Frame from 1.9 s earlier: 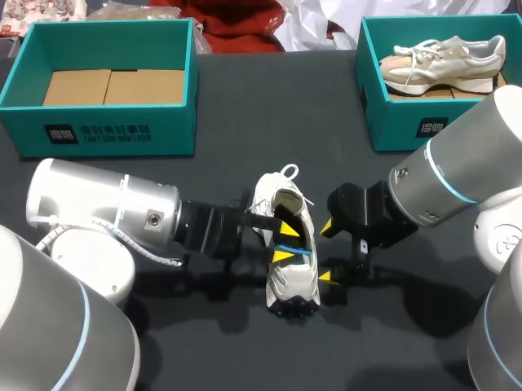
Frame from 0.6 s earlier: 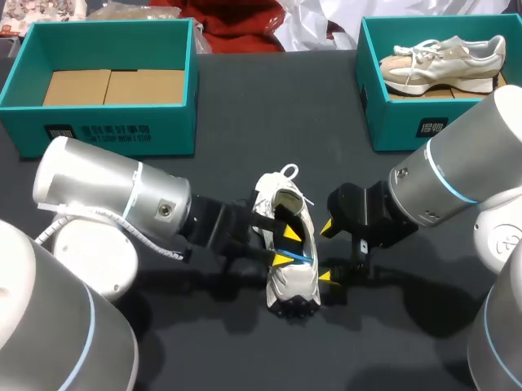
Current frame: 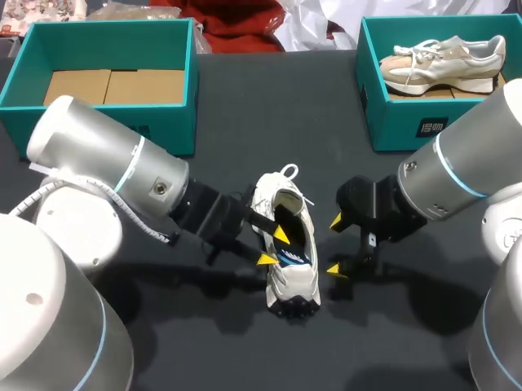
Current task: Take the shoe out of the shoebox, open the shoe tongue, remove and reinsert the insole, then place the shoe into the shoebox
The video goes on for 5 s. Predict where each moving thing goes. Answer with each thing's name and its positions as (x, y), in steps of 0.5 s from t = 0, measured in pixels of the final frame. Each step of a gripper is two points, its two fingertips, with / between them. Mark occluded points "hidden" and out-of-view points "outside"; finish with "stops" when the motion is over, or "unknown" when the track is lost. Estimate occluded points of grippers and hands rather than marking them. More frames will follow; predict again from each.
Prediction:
robot's left gripper: (285, 246)/(277, 260) (264, 238)/(253, 252) (230, 215)/(216, 226) (207, 210)/(207, 210) (223, 221)/(223, 221) (253, 226)/(253, 226) (270, 243)/(270, 243) (278, 256)/(278, 256) (290, 258)/(290, 258) (290, 274)/(290, 274) (281, 259)/(281, 259)
robot's right gripper: (331, 274)/(334, 235) (367, 269)/(366, 230) (377, 268)/(375, 228) (410, 267)/(407, 227) (416, 270)/(414, 230) stops

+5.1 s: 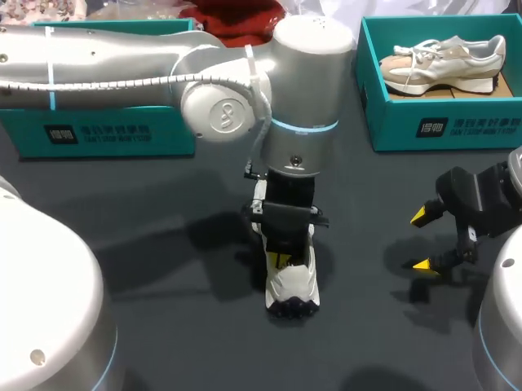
robot's left gripper: (277, 263)/(277, 262) (276, 277)/(276, 277) (294, 267)/(294, 267) (290, 283)/(290, 283) (297, 267)/(297, 267) (275, 263)/(275, 263) (285, 269)/(285, 269) (292, 269)/(292, 269) (289, 282)/(289, 282) (293, 254)/(293, 254) (287, 245)/(285, 245)

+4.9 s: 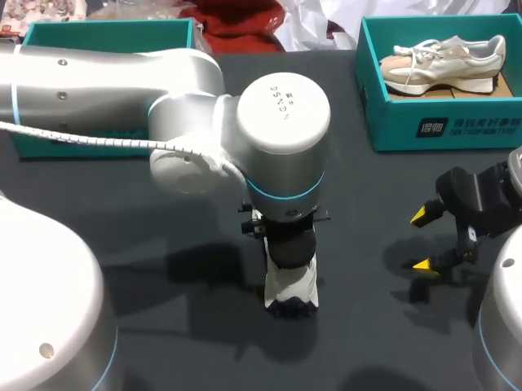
robot's left gripper: (286, 246)/(286, 246) (301, 240)/(272, 246) (312, 225)/(266, 231) (311, 210)/(265, 216) (297, 180)/(263, 187) (290, 186)/(273, 188) (291, 227)/(281, 228) (287, 225)/(278, 227) (297, 223)/(286, 225) (296, 199)/(256, 213) (301, 199)/(259, 225)

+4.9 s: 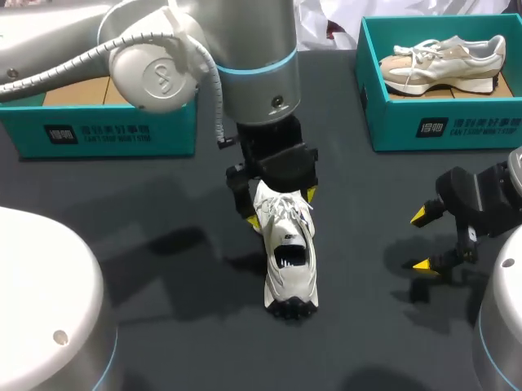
white and black sneaker: (287, 243) (287, 243) (287, 243) (287, 243) (287, 243) (287, 243) (287, 243) (287, 243) (286, 240) (278, 221) (259, 173)
robot's left gripper: (302, 201)/(257, 223) (294, 194)/(266, 231) (292, 204)/(287, 243) (295, 228)/(296, 270) (294, 237)/(295, 278) (293, 263)/(297, 292) (296, 279)/(300, 308) (294, 285)/(299, 316) (291, 296)/(294, 314) (294, 287)/(296, 294) (273, 233)/(274, 240)

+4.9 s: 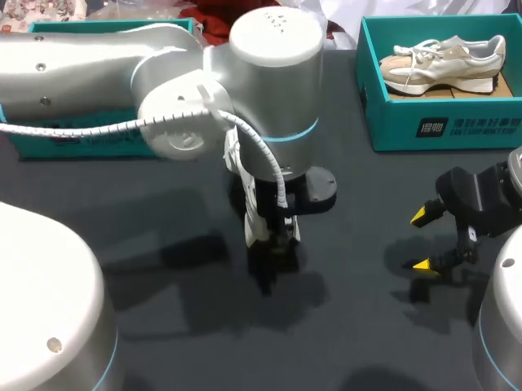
white and black sneaker: (263, 181) (243, 141) (224, 101) (198, 65) (167, 40) (141, 30) (106, 20) (70, 11) (44, 3) (52, 4) (61, 8)
robot's left gripper: (277, 244)/(279, 251) (266, 221)/(267, 229) (233, 156)/(233, 163) (215, 133)/(215, 141) (151, 86)/(150, 92) (142, 79)/(140, 85) (96, 47)/(94, 52) (76, 40)/(74, 45) (23, 38)/(20, 43) (15, 33)/(9, 37) (15, 34)/(8, 38)

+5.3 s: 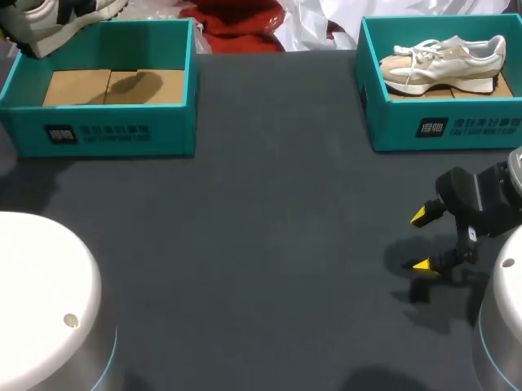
white and black sneaker: (67, 12) (73, 18) (78, 24) (81, 35) (83, 47) (86, 59) (90, 68) (95, 78) (100, 87) (104, 94) (108, 101)
robot's left gripper: (11, 35)/(3, 38) (10, 42)/(2, 43) (9, 39)/(0, 39) (20, 54)/(12, 53) (20, 59)/(12, 58) (19, 66)/(11, 66) (25, 74)/(17, 73) (28, 78)/(21, 77) (35, 90)/(28, 89) (42, 100)/(34, 98) (46, 110)/(38, 109)

